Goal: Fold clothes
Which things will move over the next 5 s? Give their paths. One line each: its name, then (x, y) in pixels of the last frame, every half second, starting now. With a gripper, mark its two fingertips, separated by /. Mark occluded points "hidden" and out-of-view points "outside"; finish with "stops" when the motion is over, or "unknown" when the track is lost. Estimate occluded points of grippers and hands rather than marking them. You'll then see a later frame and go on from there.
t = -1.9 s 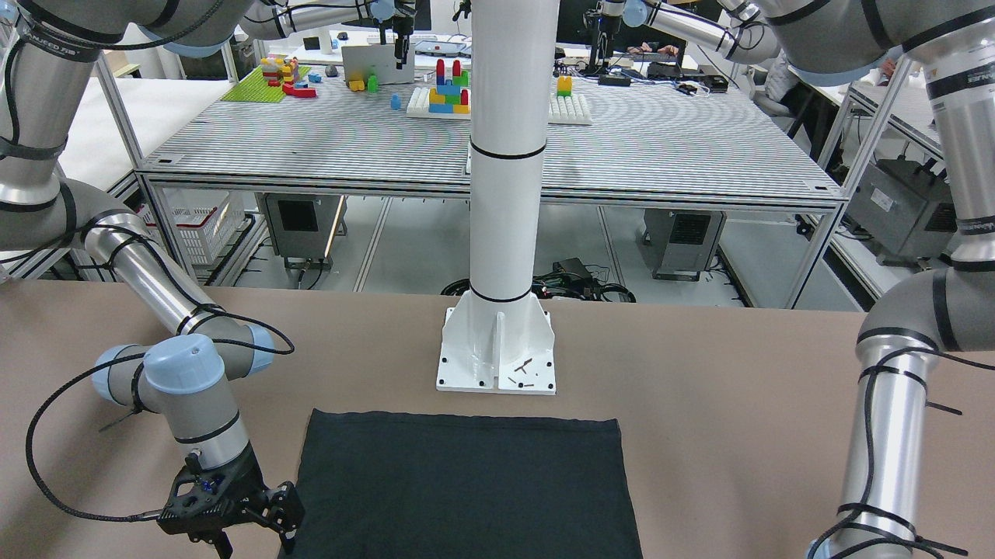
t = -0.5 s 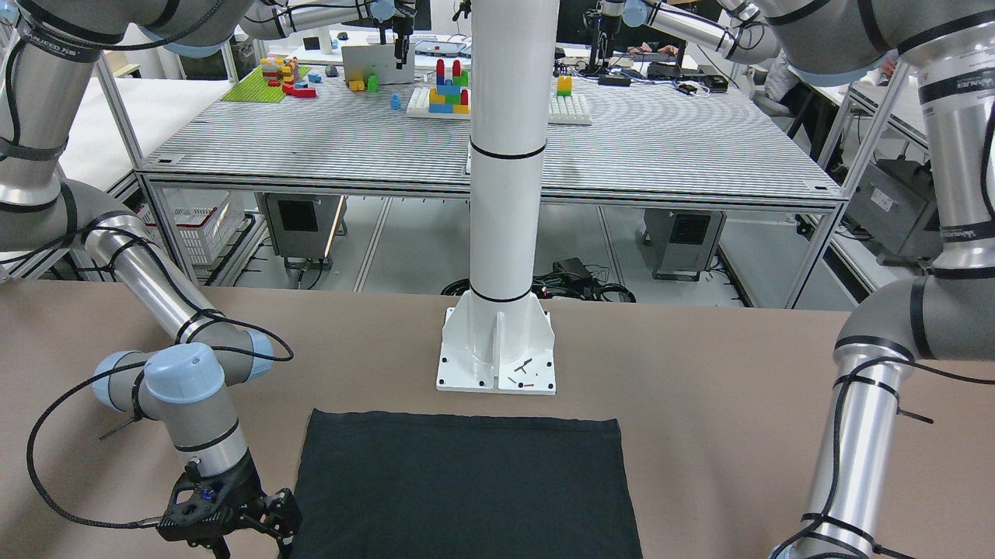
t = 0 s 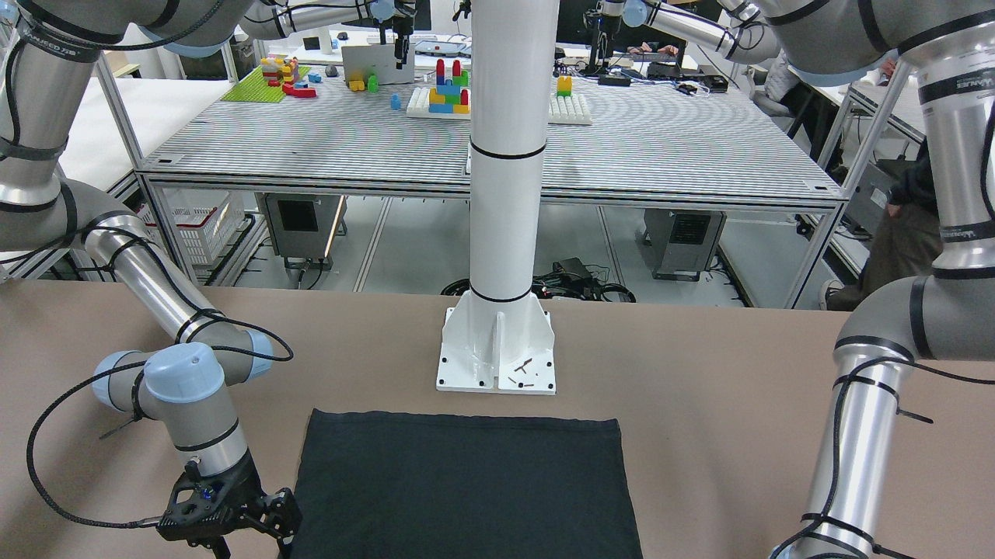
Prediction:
left gripper: (222, 557)/(286, 557) (223, 557)/(286, 557) (224, 557)/(286, 557) (224, 557)/(286, 557) outside outside outside outside outside (263, 516)/(315, 527) (275, 458)/(307, 467)
right gripper: outside outside outside outside outside outside outside outside outside (561, 530)/(613, 521) (566, 492)/(616, 487)

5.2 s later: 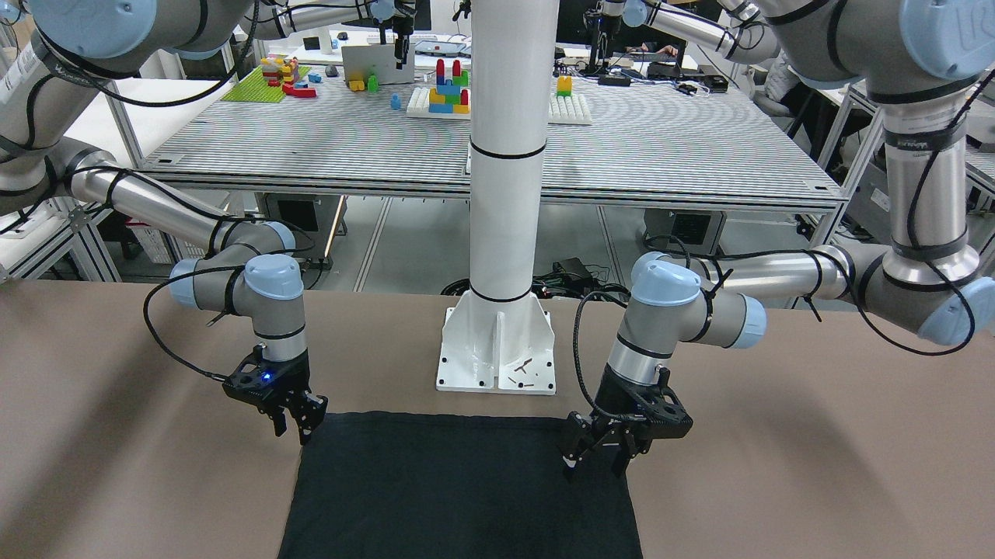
left gripper: (280, 435)/(303, 444) (294, 422)/(314, 425) (302, 414)/(321, 418) (310, 407)/(326, 412) (312, 409)/(323, 413) (314, 411)/(319, 414) (319, 404)/(323, 407) (325, 396)/(329, 398) stops
right gripper: (567, 477)/(617, 474) (565, 469)/(616, 466) (576, 470)/(627, 470) (584, 470)/(635, 473) (582, 469)/(633, 471) (579, 468)/(630, 469) (583, 447)/(628, 446) (589, 423)/(626, 418) (597, 416)/(628, 411) (607, 419)/(633, 414) (613, 420)/(631, 416)

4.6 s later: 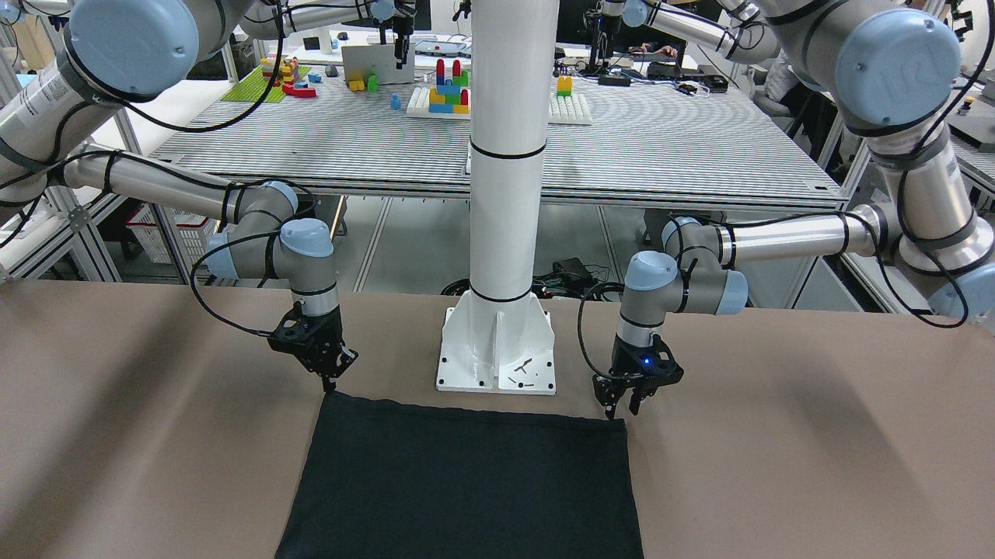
black cloth: (462, 484) (462, 484) (461, 484) (459, 482) (458, 487) (458, 498) (457, 510) (434, 530) (404, 550) hidden hidden
left gripper: (326, 393)/(331, 394) (326, 393)/(331, 394) (325, 390)/(330, 391) (323, 385)/(328, 386) (311, 398)/(316, 400) (287, 433)/(292, 435) (264, 468)/(269, 470) (221, 514)/(227, 516) (177, 556)/(185, 557) outside outside
right gripper: (609, 419)/(634, 415) (614, 420)/(630, 417) (615, 416)/(625, 413) (613, 408)/(620, 406) (618, 419)/(622, 417) (629, 452)/(634, 450) (640, 484)/(645, 483) (651, 521)/(657, 520) (661, 553)/(667, 551) outside outside

